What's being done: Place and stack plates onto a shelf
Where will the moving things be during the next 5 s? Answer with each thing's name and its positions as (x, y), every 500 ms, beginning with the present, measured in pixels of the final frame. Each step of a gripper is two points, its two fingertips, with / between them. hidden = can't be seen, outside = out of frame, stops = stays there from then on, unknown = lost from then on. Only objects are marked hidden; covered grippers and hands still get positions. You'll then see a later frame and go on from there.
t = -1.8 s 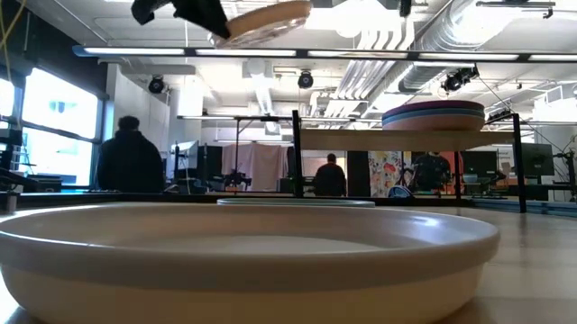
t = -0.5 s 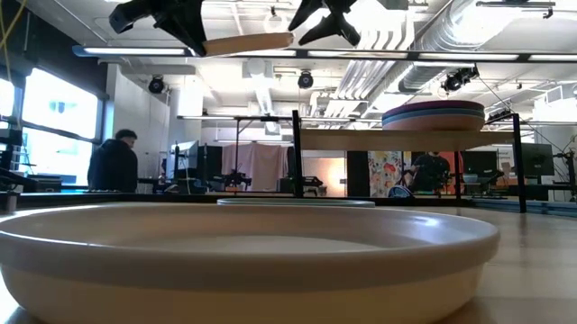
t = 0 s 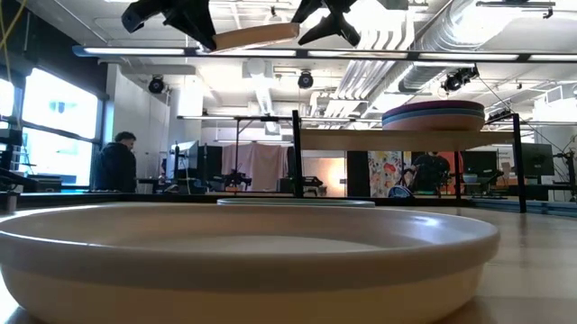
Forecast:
peach plate: (252, 38) (258, 37) (264, 40) (275, 51) (316, 76) (340, 101) (341, 114) (346, 118) (347, 120) (345, 121) (343, 124)
robot's left gripper: (217, 48)/(217, 48) (221, 45)/(221, 46) (223, 45)/(219, 49) (233, 35)/(230, 42) stops
robot's right gripper: (290, 31)/(298, 42) (295, 37)/(295, 38) (298, 42)/(298, 42) (311, 56)/(311, 56) (350, 72)/(350, 72) (372, 92)/(372, 92) (368, 112)/(368, 112) (378, 123)/(378, 123) (373, 122)/(373, 122) (371, 129)/(371, 129) (372, 129)/(372, 129)

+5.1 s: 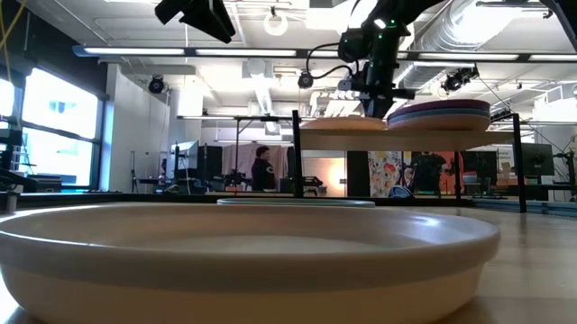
pale green plate: (296, 209) (296, 209) (296, 209) (296, 209) (296, 209) (296, 209) (295, 209) (286, 208) (259, 179) (233, 113) (242, 68)
robot's left gripper: (233, 35)/(230, 42) (232, 41)/(230, 45) (223, 96)/(214, 100) (235, 140)/(223, 145) (231, 177)/(213, 183) (233, 184)/(212, 190) (226, 211)/(204, 216) (220, 213)/(218, 213) (194, 183)/(194, 183) (187, 111)/(187, 111) (202, 74)/(202, 74)
robot's right gripper: (370, 129)/(372, 129) (364, 116)/(369, 117) (356, 64)/(360, 69) (347, 19)/(351, 26) outside/(348, 2) outside/(349, 3) outside/(349, 3) outside/(349, 5) (346, 2)/(349, 9) (345, 6)/(348, 12) outside/(323, 7)

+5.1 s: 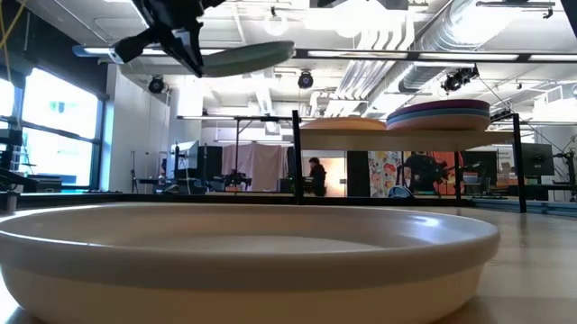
pale green plate: (243, 59) (245, 62) (252, 55) (258, 47) (260, 47) (262, 49) (270, 56) (309, 66) (335, 78) (347, 58) (362, 19)
robot's left gripper: (203, 75)/(203, 75) (202, 77)/(202, 77) (209, 73)/(208, 73) (221, 65)/(220, 66) (224, 67)/(222, 69) (227, 66)/(222, 73) (224, 50)/(218, 61) (223, 46)/(221, 57) (217, 51)/(216, 61) stops
robot's right gripper: outside/(318, 5) (300, 24)/(309, 33) (289, 40)/(298, 48) (292, 43)/(293, 44) (293, 43)/(293, 44) (293, 44)/(293, 44) (302, 53)/(302, 53) (335, 53)/(335, 53) (362, 77)/(362, 78) (376, 39)/(376, 40) (390, 12)/(391, 12)

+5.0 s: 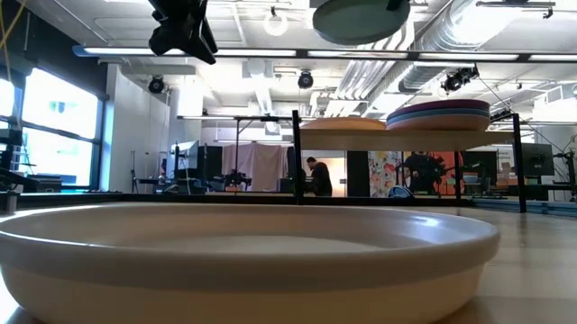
pale green plate: (362, 19) (352, 13) (343, 51) (342, 83) (343, 108) (344, 111) (345, 112) (344, 111) (343, 111) (343, 115) (343, 120)
robot's right gripper: (390, 12)/(391, 12) (385, 19)/(385, 19) (373, 58)/(373, 58) (379, 94)/(379, 94) (377, 109)/(378, 110) (377, 109)/(378, 110) (375, 108)/(383, 113) (370, 104)/(378, 110) (373, 105)/(381, 111) (381, 95)/(390, 102) (382, 94)/(391, 100)

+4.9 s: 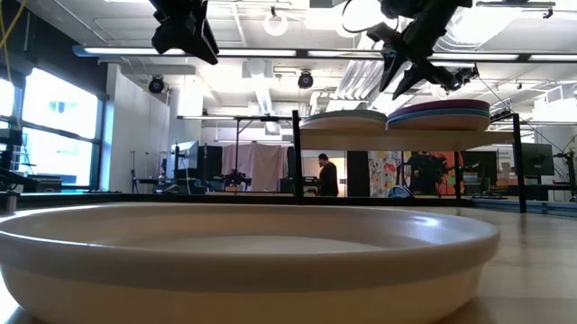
robot's left gripper: (218, 53)/(217, 62) (218, 53)/(217, 62) (218, 53)/(216, 62) (218, 57)/(219, 64) (217, 59)/(220, 65) (216, 70)/(219, 73) (218, 72)/(221, 75) stops
robot's right gripper: (381, 92)/(391, 99) (376, 111)/(385, 116) (375, 111)/(385, 116) (413, 73)/(420, 84) (488, 33)/(481, 51) outside outside outside outside outside (515, 150)/(515, 150)

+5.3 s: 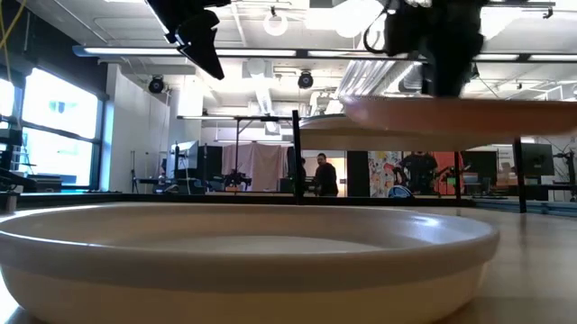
terracotta plate: (472, 117) (353, 90) (339, 100) (340, 117) (343, 118) (342, 117) (342, 113) (343, 109) (343, 107) (343, 117) (343, 117)
robot's right gripper: (441, 112)/(441, 112) (375, 89)/(375, 89) (373, 97)/(373, 97) (374, 118)/(374, 118) (377, 120)/(377, 120) (374, 118)/(374, 118) (372, 117)/(372, 117) (367, 112)/(373, 117) (372, 109)/(378, 115) (368, 72)/(374, 80) (350, 89)/(357, 96)

